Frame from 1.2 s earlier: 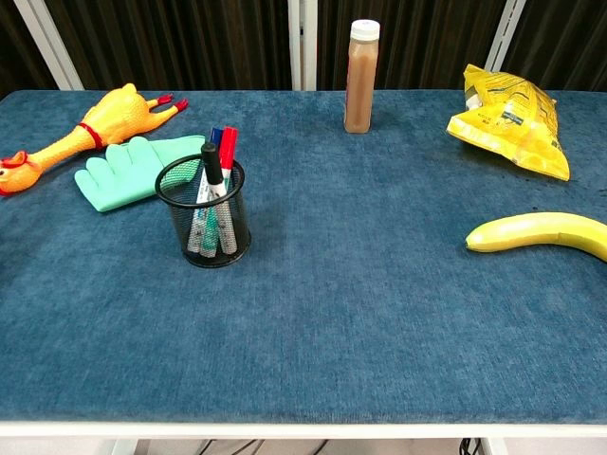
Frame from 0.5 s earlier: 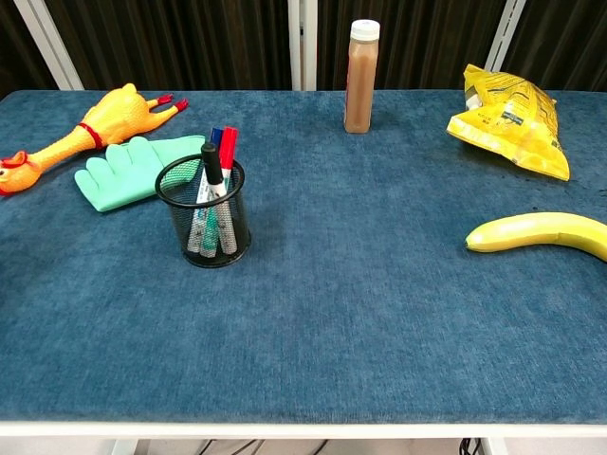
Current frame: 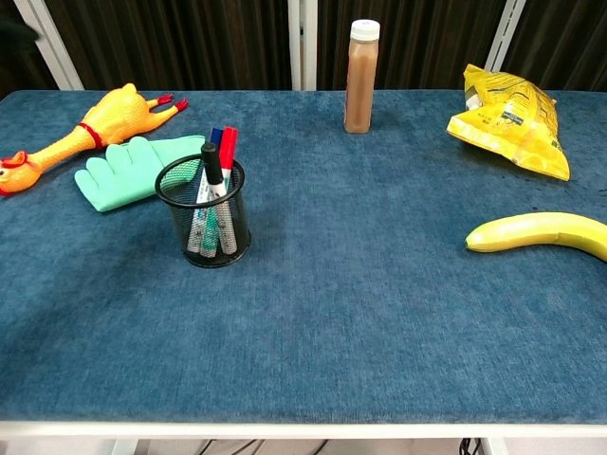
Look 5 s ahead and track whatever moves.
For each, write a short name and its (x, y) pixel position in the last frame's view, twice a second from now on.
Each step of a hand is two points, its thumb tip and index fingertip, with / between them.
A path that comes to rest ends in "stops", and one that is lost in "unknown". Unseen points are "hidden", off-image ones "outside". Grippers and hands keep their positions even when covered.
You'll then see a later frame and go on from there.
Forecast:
white marker with black cap: (219, 198) (219, 198) (219, 198) (219, 198) (219, 198) (219, 198) (219, 198) (218, 200) (219, 195) (220, 185) (217, 142)
five-fingered robot hand: (0, 156)/(38, 36) (135, 207)/(229, 96) (178, 194)/(245, 116) (209, 180)/(259, 120) (221, 183)/(265, 129) (218, 189)/(255, 147) (216, 192)/(239, 163) (220, 184)/(232, 170) (224, 180)/(230, 171) (228, 172)/(228, 165) (227, 120)/(225, 113)

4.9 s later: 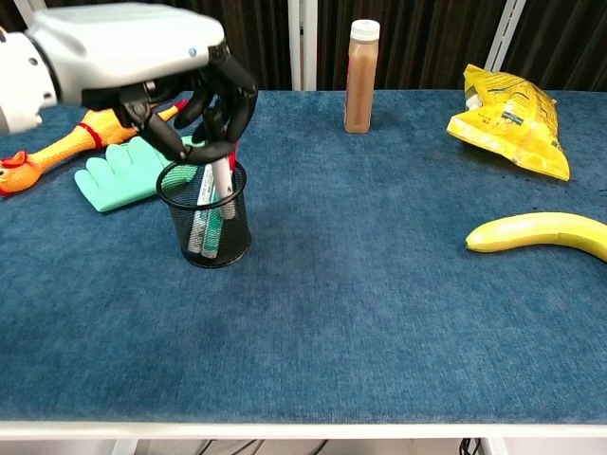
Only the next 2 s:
white marker with black cap: (221, 165) (199, 52) (115, 96) (82, 187) (123, 209)
five-fingered robot hand: (232, 147)/(230, 140) (208, 14)/(201, 2) (126, 70)/(124, 61) (95, 168)/(106, 150) (110, 178)/(175, 113)

